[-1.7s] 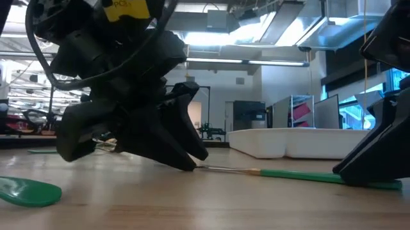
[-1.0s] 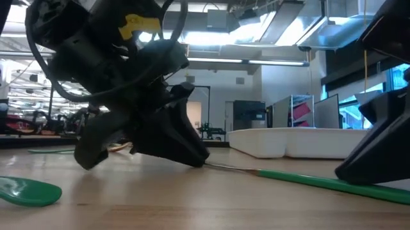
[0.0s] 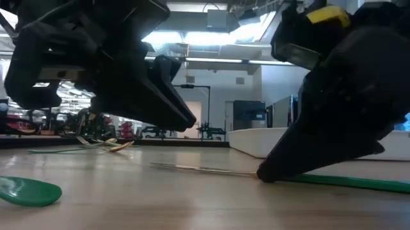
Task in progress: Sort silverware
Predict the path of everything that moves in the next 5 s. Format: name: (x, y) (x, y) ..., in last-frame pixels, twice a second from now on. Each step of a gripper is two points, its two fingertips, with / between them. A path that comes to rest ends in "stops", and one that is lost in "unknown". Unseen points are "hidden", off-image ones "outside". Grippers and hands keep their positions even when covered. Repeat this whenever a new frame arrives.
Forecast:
green-handled knife: (285, 176) (284, 177) (283, 178) (284, 180) (274, 184) (245, 193) (243, 189) (249, 182) (254, 175) (250, 171) (250, 170)
left gripper: (183, 128)/(193, 122) (170, 153)/(190, 134) (166, 170)/(192, 142) (196, 159)/(208, 137) (172, 173)/(191, 156) (158, 177)/(184, 162) (158, 175)/(184, 161) (160, 172)/(184, 159) (162, 170)/(184, 157) (181, 172)/(194, 163) (186, 171)/(192, 165)
right gripper: (263, 178)/(259, 173) (262, 176)/(257, 170) (260, 174)/(256, 167) (269, 167)/(265, 162) (348, 122)/(342, 114) (329, 138)/(303, 137) (299, 153)/(275, 151) (272, 164)/(258, 159) (246, 174)/(241, 167) (229, 108)/(224, 101) (284, 157)/(271, 147)

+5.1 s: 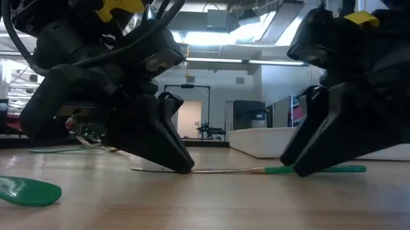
green-handled knife: (250, 171) (242, 171) (262, 172) (265, 170) (251, 166) (248, 166) (252, 166) (265, 167) (266, 167) (263, 160) (261, 156)
left gripper: (186, 171)/(192, 165) (165, 168)/(171, 162) (184, 148)/(193, 142) (198, 133)/(210, 127) (203, 129)/(214, 123) (203, 130)/(214, 124) (202, 133)/(213, 127) (199, 153)/(212, 135) (205, 159)/(216, 137) (205, 157)/(216, 135) (193, 142)/(208, 121)
right gripper: (299, 172)/(284, 162) (312, 175)/(302, 167) (316, 173)/(310, 168) (316, 151)/(313, 147) (301, 129)/(298, 124) (271, 150)/(268, 145) (247, 167)/(244, 162) (247, 166)/(244, 162) (247, 167)/(245, 162) (246, 161)/(243, 153) (244, 157)/(241, 148)

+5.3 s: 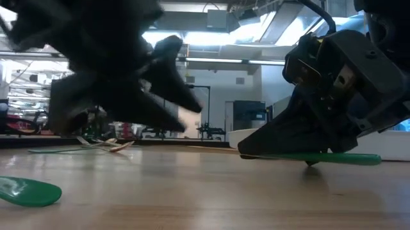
green-handled knife: (261, 155) (266, 154) (271, 153) (264, 141) (234, 118) (198, 126) (196, 147) (193, 168) (207, 168) (203, 168) (218, 170)
green spoon: (27, 191) (27, 191) (27, 191) (27, 191) (27, 191) (26, 191) (22, 193) (18, 195) (18, 195) hidden hidden
left gripper: (183, 128)/(199, 109) (188, 137)/(199, 121) (194, 145)/(199, 134) (191, 139)/(193, 132) (178, 118)/(180, 113) (171, 116)/(174, 110) (167, 124)/(171, 118) (163, 132)/(168, 126) (165, 143)/(172, 134) (169, 169)/(181, 153) (170, 169)/(181, 156)
right gripper: (243, 156)/(240, 146) (242, 154)/(239, 145) (241, 153)/(238, 143) (249, 139)/(250, 128) (267, 117)/(273, 105) (268, 132)/(264, 125) (246, 150)/(239, 142) (224, 168)/(214, 159) (207, 168)/(203, 163) (202, 169)/(198, 164) (201, 166)/(198, 161)

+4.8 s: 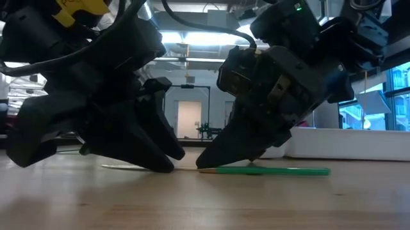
green-handled knife: (216, 170) (222, 169) (220, 167) (222, 168) (224, 169) (226, 169) (224, 167) (225, 167) (227, 167) (226, 168) (230, 169)
left gripper: (170, 169)/(181, 156) (170, 169)/(179, 156) (144, 128)/(158, 119) (146, 141)/(159, 130) (148, 154)/(161, 140) (151, 164)/(162, 151) (158, 164)/(162, 159) (159, 164)/(163, 160) (156, 165)/(163, 158) (132, 166)/(151, 151) (130, 161)/(150, 144)
right gripper: (201, 167)/(197, 162) (202, 164)/(199, 160) (219, 160)/(216, 155) (218, 161)/(215, 156) (216, 163)/(213, 158) (214, 159)/(211, 154) (208, 143)/(205, 138) (209, 162)/(205, 157) (214, 168)/(211, 163) (214, 167)/(211, 161) (219, 164)/(217, 158)

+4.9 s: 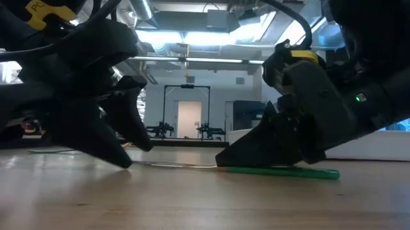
green-handled knife: (231, 169) (229, 170) (231, 169) (231, 169) (243, 169) (243, 169) (229, 169) (212, 170) (198, 171) (203, 171) (203, 171)
left gripper: (129, 165)/(149, 148) (135, 144)/(154, 131) (133, 144)/(152, 132) (131, 146)/(150, 133) (139, 139)/(156, 127) (140, 140)/(158, 127) (141, 145)/(160, 131) (143, 151)/(161, 136) (143, 155)/(161, 141) (141, 157)/(159, 143) (138, 157)/(156, 145)
right gripper: (219, 164)/(217, 158) (217, 165)/(215, 158) (254, 155)/(250, 149) (258, 172)/(255, 165) (259, 171)/(255, 162) (259, 165)/(257, 158) (242, 165)/(239, 158) (221, 167)/(217, 159) (199, 158)/(199, 153) (178, 117)/(192, 122) (168, 171)/(167, 165)

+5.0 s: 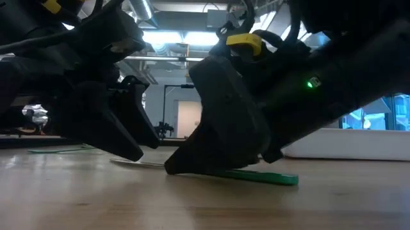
green-handled knife: (203, 171) (201, 170) (204, 170) (206, 170) (207, 170) (206, 153) (208, 149) (208, 148) (208, 148) (265, 137) (307, 129)
left gripper: (138, 157)/(156, 145) (138, 158)/(155, 146) (145, 168)/(162, 156) (145, 168)/(162, 156) (145, 168)/(161, 156) (145, 168)/(162, 156) (148, 168)/(158, 160) (149, 168)/(158, 161) (149, 168)/(158, 161) (140, 142)/(152, 136) (134, 123)/(147, 118)
right gripper: (168, 171)/(167, 165) (179, 169)/(177, 162) (185, 169)/(183, 163) (187, 170)/(185, 163) (189, 170)/(187, 163) (187, 153)/(184, 146) (187, 149)/(185, 142) (183, 140)/(180, 134) (198, 165)/(194, 158) (252, 160)/(247, 152) (289, 151)/(284, 143)

